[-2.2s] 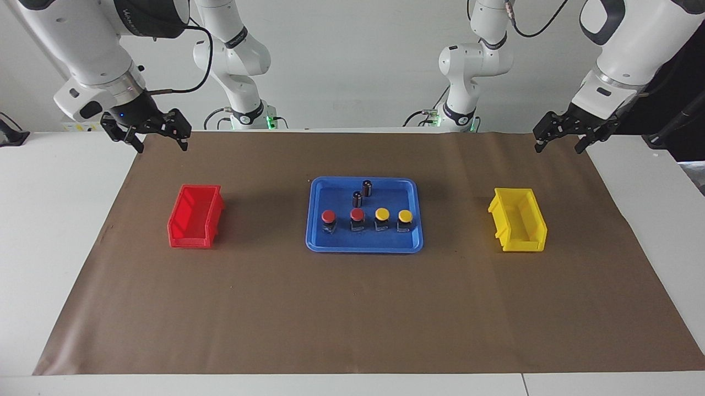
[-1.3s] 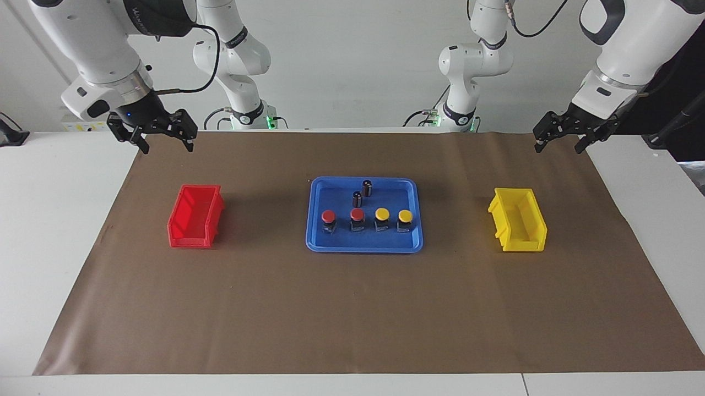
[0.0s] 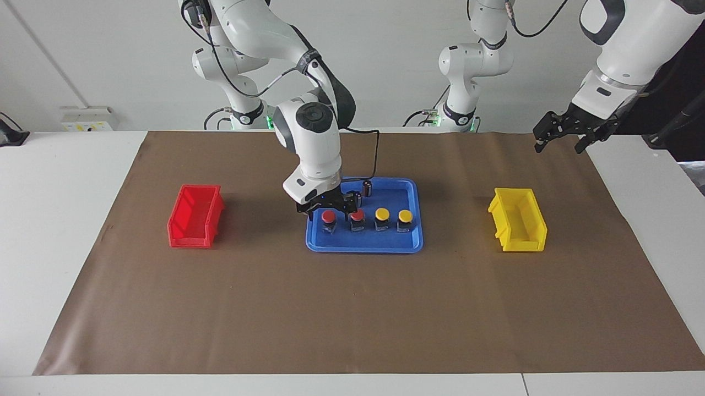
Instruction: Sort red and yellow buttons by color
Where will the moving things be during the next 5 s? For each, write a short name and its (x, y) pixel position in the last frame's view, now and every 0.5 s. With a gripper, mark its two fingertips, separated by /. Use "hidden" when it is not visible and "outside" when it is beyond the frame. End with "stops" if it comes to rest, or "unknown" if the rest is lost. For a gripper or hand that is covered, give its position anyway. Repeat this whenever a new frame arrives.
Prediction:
red button: (328, 221) (328, 221) (328, 221) (326, 220) (281, 208) (205, 196) (191, 199) (195, 202) (197, 204) stops
yellow button: (404, 221) (404, 221) (404, 221) (404, 221) (404, 221) (404, 221) (404, 221) (404, 221) (404, 221) (405, 219) (421, 209)
robot's left gripper: (540, 150)/(578, 150) (540, 150)/(578, 150) (540, 150)/(578, 150) (540, 149)/(577, 150) (537, 144)/(574, 144) (434, 181)/(467, 180) (408, 214)/(433, 212) (399, 218)/(422, 216) (395, 216)/(417, 214) (399, 218)/(411, 216) (428, 197)/(442, 195)
robot's right gripper: (312, 219)/(344, 220) (312, 219)/(339, 219) (318, 219)/(342, 219) (323, 220)/(336, 220) (280, 205)/(295, 204) (186, 191)/(202, 188) (185, 199)/(199, 197) (186, 203)/(200, 201) (192, 203)/(206, 201) (181, 198)/(206, 194) (215, 200)/(250, 197)

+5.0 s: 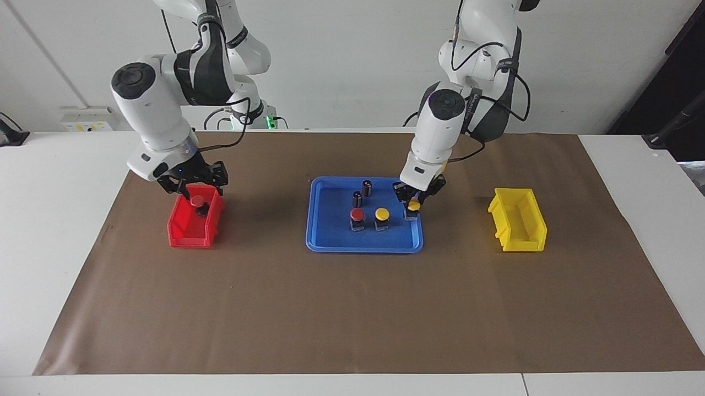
red button: (357, 220) (357, 220) (357, 220) (357, 220) (351, 220) (299, 217) (192, 208) (184, 219) (191, 219) stops
yellow button: (412, 210) (521, 203) (520, 206) (519, 210) stops
yellow button: (381, 219) (381, 219) (381, 219) (381, 219) (381, 219) (381, 219) (381, 219) (381, 219) (382, 219) (429, 213) (512, 222)
robot's left gripper: (421, 199)/(434, 197) (522, 196)/(536, 196) (520, 205)/(533, 205) (516, 209)/(530, 208) (524, 188)/(555, 187) (454, 189)/(486, 188) (379, 209)/(409, 205) (369, 220)/(395, 214) (376, 221)/(388, 218) (417, 214)/(430, 210) (521, 221)/(536, 219)
robot's right gripper: (209, 200)/(241, 196) (318, 200)/(352, 199) (348, 214)/(376, 213) (346, 218)/(369, 218) (350, 218)/(363, 218) (293, 213)/(308, 213) (171, 206)/(187, 203) (177, 217)/(192, 214) (183, 219)/(197, 216) (187, 221)/(201, 219) (179, 220)/(204, 216)

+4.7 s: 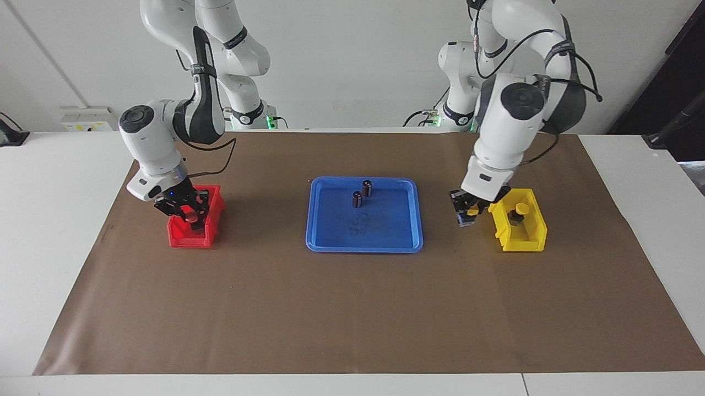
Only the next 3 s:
yellow button: (468, 216) (538, 226) (534, 225) (528, 224) (524, 228) stops
robot's left gripper: (464, 215)/(478, 212) (540, 225)/(555, 224) (531, 227)/(544, 225) (526, 224)/(539, 223) (519, 228)/(533, 227) (515, 229)/(539, 227) (518, 215)/(552, 214)
robot's right gripper: (187, 221)/(200, 219) (169, 215)/(202, 209) (147, 166)/(187, 163) (140, 151)/(180, 149) (130, 145)/(171, 145) stops

